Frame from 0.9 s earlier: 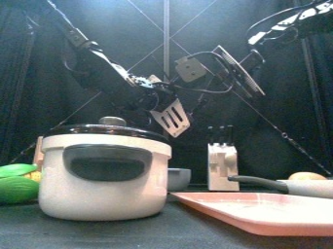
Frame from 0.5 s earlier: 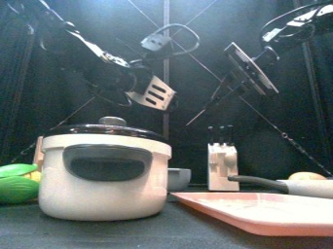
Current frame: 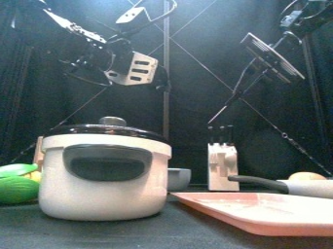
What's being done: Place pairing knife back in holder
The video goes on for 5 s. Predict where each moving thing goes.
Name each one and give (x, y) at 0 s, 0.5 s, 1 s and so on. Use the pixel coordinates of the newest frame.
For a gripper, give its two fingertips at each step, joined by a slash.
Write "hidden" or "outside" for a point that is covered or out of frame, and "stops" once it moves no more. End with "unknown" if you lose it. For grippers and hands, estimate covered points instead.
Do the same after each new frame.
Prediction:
paring knife with black handle: (224, 108) (233, 110) (241, 114) (244, 119) (244, 123) (243, 122) (237, 124) (237, 128) (237, 132) (235, 136) (232, 140)
left gripper: (170, 90)/(158, 89) (166, 83)/(154, 87) (161, 74)/(150, 83) (151, 66)/(144, 79) (139, 64)/(136, 80) (131, 65)/(129, 81) (119, 62)/(118, 77) (118, 62)/(117, 77) (116, 61)/(116, 77) (116, 63)/(116, 78) (115, 64)/(115, 79)
right gripper: (230, 99)/(233, 101) (239, 101)/(242, 103) (246, 104)/(250, 106) (249, 107)/(253, 109) (249, 108)/(253, 110) (246, 107)/(250, 109) (240, 106)/(245, 107) (239, 111)/(244, 112) (239, 116)/(244, 117) (234, 120)/(240, 121) (229, 124)/(235, 125)

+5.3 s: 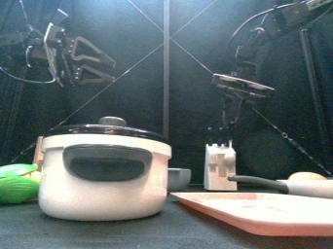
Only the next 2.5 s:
right gripper: (225, 126)/(232, 127) (229, 124)/(236, 125) (235, 120)/(242, 122) (242, 115)/(246, 116) (239, 120)/(242, 121) (235, 126)/(239, 128)

